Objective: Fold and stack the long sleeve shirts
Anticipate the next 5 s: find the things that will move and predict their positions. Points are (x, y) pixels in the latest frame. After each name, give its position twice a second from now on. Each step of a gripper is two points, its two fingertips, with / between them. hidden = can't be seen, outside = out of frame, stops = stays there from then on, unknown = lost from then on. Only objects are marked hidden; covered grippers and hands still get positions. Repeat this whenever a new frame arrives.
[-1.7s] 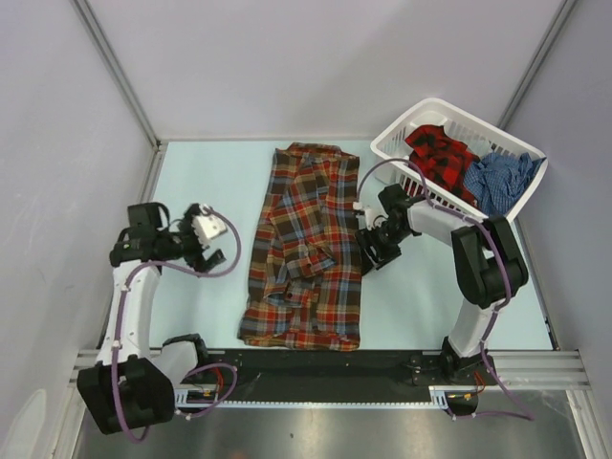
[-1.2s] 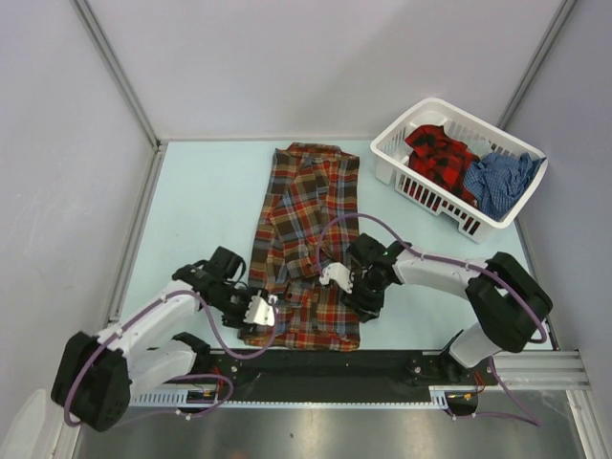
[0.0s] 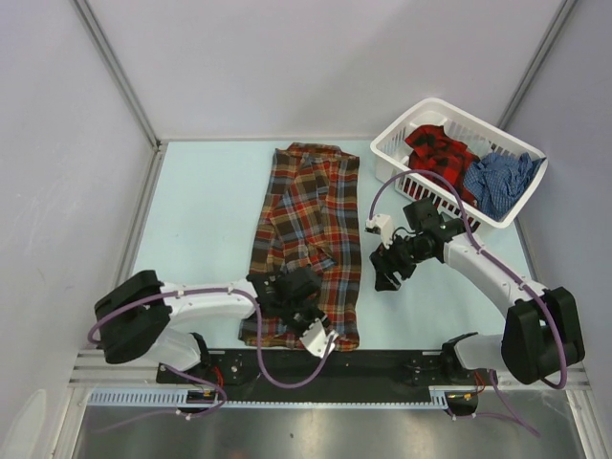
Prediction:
brown plaid long sleeve shirt: (308, 250) (307, 251) (306, 252) (306, 252) (306, 253) (305, 254) (306, 251) (308, 230) (310, 215) stops
robot's left gripper: (320, 323)/(313, 332) (315, 331)/(315, 331) (310, 325)/(298, 339) (264, 333)/(242, 354) (256, 334)/(238, 349) (256, 337)/(256, 337) (261, 330)/(261, 330) (271, 271)/(271, 271) (287, 201)/(287, 201) (280, 185)/(282, 199) (282, 214)/(292, 231)
robot's right gripper: (376, 288)/(386, 272) (374, 286)/(384, 271) (364, 288)/(370, 271) (356, 363)/(343, 336) (345, 359)/(336, 344) (340, 354)/(340, 354) (342, 333)/(342, 333) (349, 265)/(349, 265) (346, 203)/(346, 203) (344, 211)/(349, 190) (324, 218)/(340, 204)

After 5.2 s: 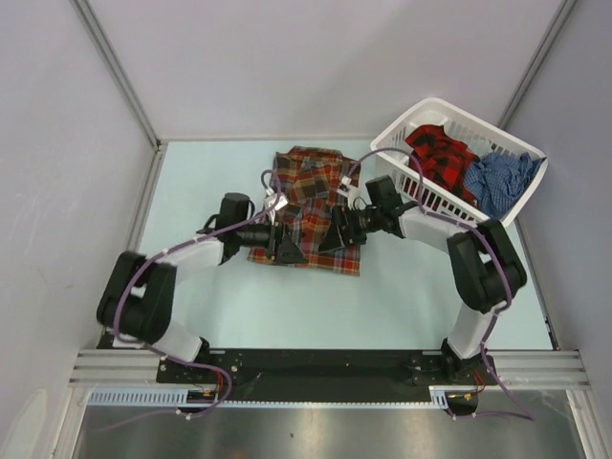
brown plaid long sleeve shirt: (311, 212) (311, 212) (311, 212) (311, 212) (311, 212) (311, 217) (312, 245) (312, 254) (312, 240) stops
robot's left gripper: (300, 251)/(308, 259) (276, 256)/(284, 249) (289, 242)/(297, 241) (274, 245)/(283, 239) (287, 266)/(290, 292) (292, 261)/(292, 266) (299, 306)/(299, 306) (302, 270)/(302, 270) (302, 232)/(302, 232) (282, 210)/(286, 222) (262, 226)/(269, 234)
robot's right gripper: (319, 249)/(333, 247) (328, 251)/(336, 255) (319, 254)/(324, 256) (340, 262)/(344, 264) (314, 216)/(318, 215) (305, 230)/(309, 230) (301, 240)/(311, 238) (340, 214)/(353, 209) (353, 225)/(367, 223) (355, 226)/(367, 223) (358, 229)/(364, 226)

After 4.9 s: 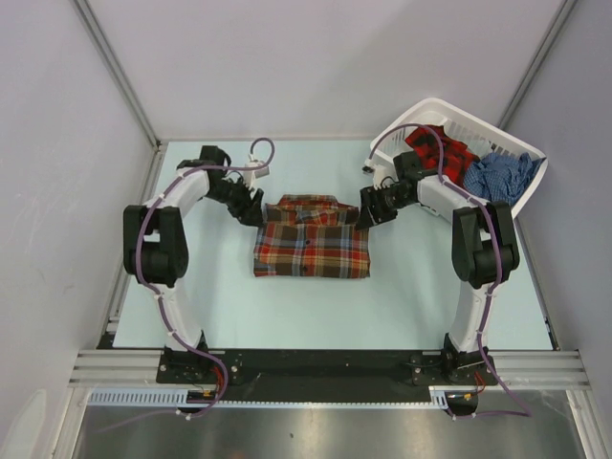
brown plaid long sleeve shirt: (312, 239) (312, 239) (311, 227) (309, 221) (309, 221) (309, 221) (307, 222) (306, 227) (324, 229) (331, 229) (333, 229)
robot's left gripper: (258, 216)/(266, 225) (266, 230)/(266, 230) (261, 204)/(261, 204) (259, 197)/(263, 199) (254, 176)/(268, 188) (254, 208)/(269, 212) (226, 238)/(239, 234) (217, 236)/(230, 232) (218, 238)/(231, 235) (239, 259)/(245, 254) (266, 244)/(275, 241)
robot's right gripper: (356, 229)/(366, 226) (360, 228)/(360, 228) (358, 194)/(358, 194) (354, 198)/(355, 197) (360, 189)/(367, 189) (356, 223)/(363, 223) (292, 253)/(300, 246) (271, 256)/(275, 246) (332, 258)/(332, 258) (335, 268)/(339, 256) (318, 263)/(324, 252)

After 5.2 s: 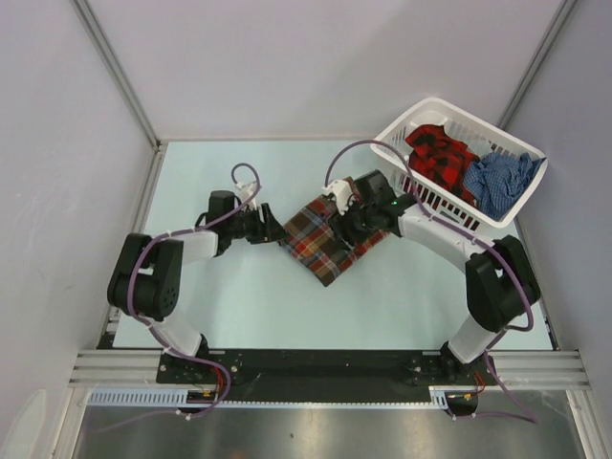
brown plaid long sleeve shirt: (334, 229) (333, 229) (333, 229) (336, 226) (337, 225) (336, 225) (326, 228) (315, 233) stops
robot's left gripper: (280, 235)/(290, 234) (271, 229)/(284, 229) (280, 235)/(287, 235) (290, 209)/(290, 209) (271, 218)/(286, 216) (296, 253)/(311, 250) (282, 247)/(282, 247) (248, 228)/(268, 231) (288, 265)/(300, 258) (290, 222)/(302, 220) (282, 232)/(296, 225)
robot's right gripper: (335, 247)/(344, 235) (355, 246)/(365, 235) (361, 244)/(373, 231) (372, 238)/(384, 227) (372, 240)/(382, 232) (380, 233)/(393, 227) (372, 248)/(375, 246) (362, 243)/(375, 240) (330, 262)/(341, 265) (331, 208)/(340, 209) (341, 215)/(351, 219)

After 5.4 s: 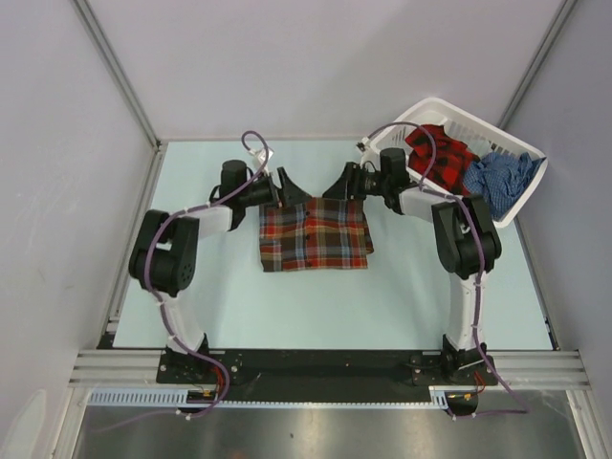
brown plaid long sleeve shirt: (315, 233) (315, 233) (315, 233) (315, 233) (315, 233) (315, 233) (316, 252) (319, 275) (321, 275) (309, 263) (255, 205)
robot's left gripper: (297, 200)/(311, 197) (283, 208)/(297, 201) (230, 159)/(258, 172) (240, 195)/(265, 209) (213, 215)/(238, 216) (192, 232)/(215, 225) (194, 232)/(217, 227) (265, 260)/(280, 256) (299, 269)/(309, 265) (290, 260)/(291, 260) (244, 168)/(245, 169)
robot's right gripper: (325, 196)/(332, 197) (333, 202)/(343, 204) (355, 224)/(371, 225) (359, 236)/(374, 239) (319, 226)/(331, 215) (268, 275)/(273, 263) (278, 280)/(278, 280) (342, 328)/(342, 328) (347, 325)/(347, 325) (347, 326)/(350, 300) (348, 267)/(364, 258)

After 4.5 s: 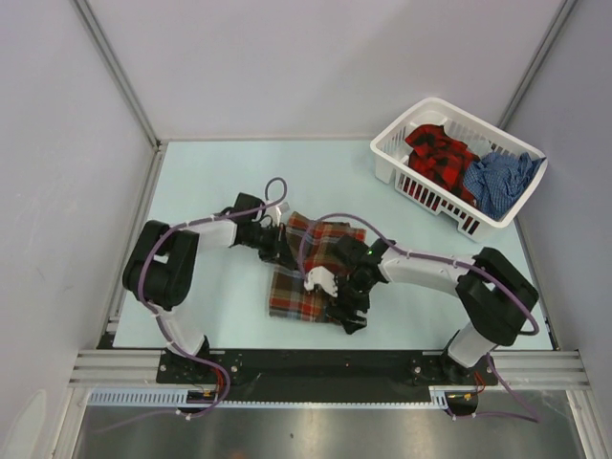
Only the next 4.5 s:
brown plaid long sleeve shirt: (317, 271) (253, 203) (271, 225) (292, 250) (290, 251) (288, 252) (287, 252) (286, 252) (281, 263) (300, 282)
robot's left gripper: (296, 265)/(296, 265) (245, 173)/(246, 174) (284, 246)/(285, 247) (314, 243)/(328, 263) (263, 252)/(274, 273) (312, 300)/(312, 301) (282, 216)/(298, 231) (236, 213)/(258, 224) (221, 217)/(244, 226) (215, 224)/(237, 230)
robot's right gripper: (348, 331)/(348, 309) (348, 272)/(364, 260) (352, 264)/(368, 269) (357, 263)/(372, 276) (328, 259)/(344, 269) (350, 261)/(367, 267) (334, 268)/(353, 274) (298, 263)/(318, 276) (308, 278)/(308, 278) (334, 275)/(334, 274)

